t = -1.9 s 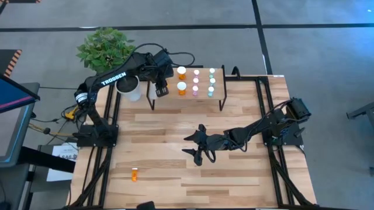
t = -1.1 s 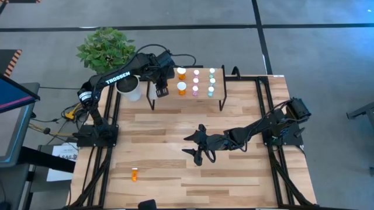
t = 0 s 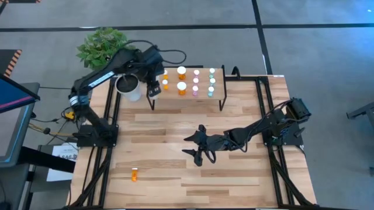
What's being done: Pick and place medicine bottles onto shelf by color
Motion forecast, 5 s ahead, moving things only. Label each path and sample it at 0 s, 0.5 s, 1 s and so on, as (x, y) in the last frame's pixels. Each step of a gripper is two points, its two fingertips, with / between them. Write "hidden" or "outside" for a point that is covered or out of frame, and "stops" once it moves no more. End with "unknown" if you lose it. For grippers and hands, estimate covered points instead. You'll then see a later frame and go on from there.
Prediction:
robot's left gripper: (154, 79)/(157, 86) (143, 110)/(146, 117) (136, 141)/(140, 147) (128, 157)/(132, 164) (130, 164)/(134, 170) (131, 164)/(137, 172) (131, 163)/(138, 170) (128, 163)/(136, 169) (128, 164)/(137, 169) (131, 166)/(139, 170) (132, 167)/(137, 169)

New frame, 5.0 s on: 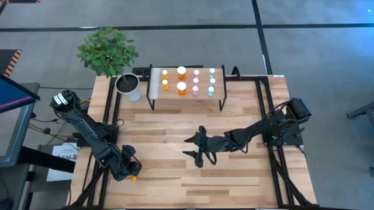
small orange medicine bottle: (134, 174) (134, 176) (134, 177) (135, 177) hidden (134, 174) (134, 174) (134, 174) (136, 173) (149, 145) (155, 112)
robot's left gripper: (132, 167)/(137, 169) (133, 168)/(135, 169) (129, 167)/(135, 171) (118, 178)/(126, 182) (127, 178)/(135, 181) (133, 175)/(140, 178) (135, 168)/(142, 172) (136, 166)/(140, 168) (138, 165)/(141, 167) (151, 142)/(153, 144) (150, 102)/(153, 104)

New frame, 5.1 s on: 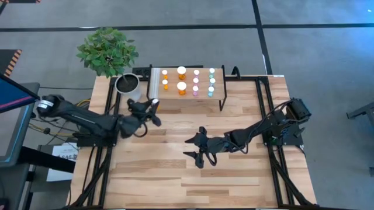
small orange medicine bottle: (155, 105) (165, 93) stops
robot's left gripper: (154, 99)/(158, 101) (164, 89)/(168, 91) (165, 86)/(168, 88) (165, 86)/(168, 88) (165, 86)/(169, 89) (164, 86)/(170, 90) (158, 86)/(163, 90) (151, 102)/(153, 106) (145, 117)/(145, 117) (147, 115)/(147, 115) (136, 114)/(136, 114)
robot's right gripper: (183, 153)/(185, 142) (183, 153)/(185, 142) (183, 153)/(185, 142) (183, 153)/(185, 142) (183, 153)/(185, 142) (183, 153)/(185, 142) (183, 153)/(185, 142) (197, 143)/(198, 131) (222, 119)/(222, 119) (234, 119)/(234, 119) (239, 120)/(239, 120)

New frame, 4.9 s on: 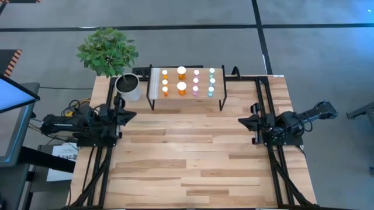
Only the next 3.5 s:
robot's left gripper: (138, 114)/(138, 114) (142, 119)/(142, 119) (145, 124)/(145, 124) stops
robot's right gripper: (238, 120)/(238, 120) (239, 122)/(239, 122) (237, 124)/(237, 124) (235, 127)/(235, 125) stops

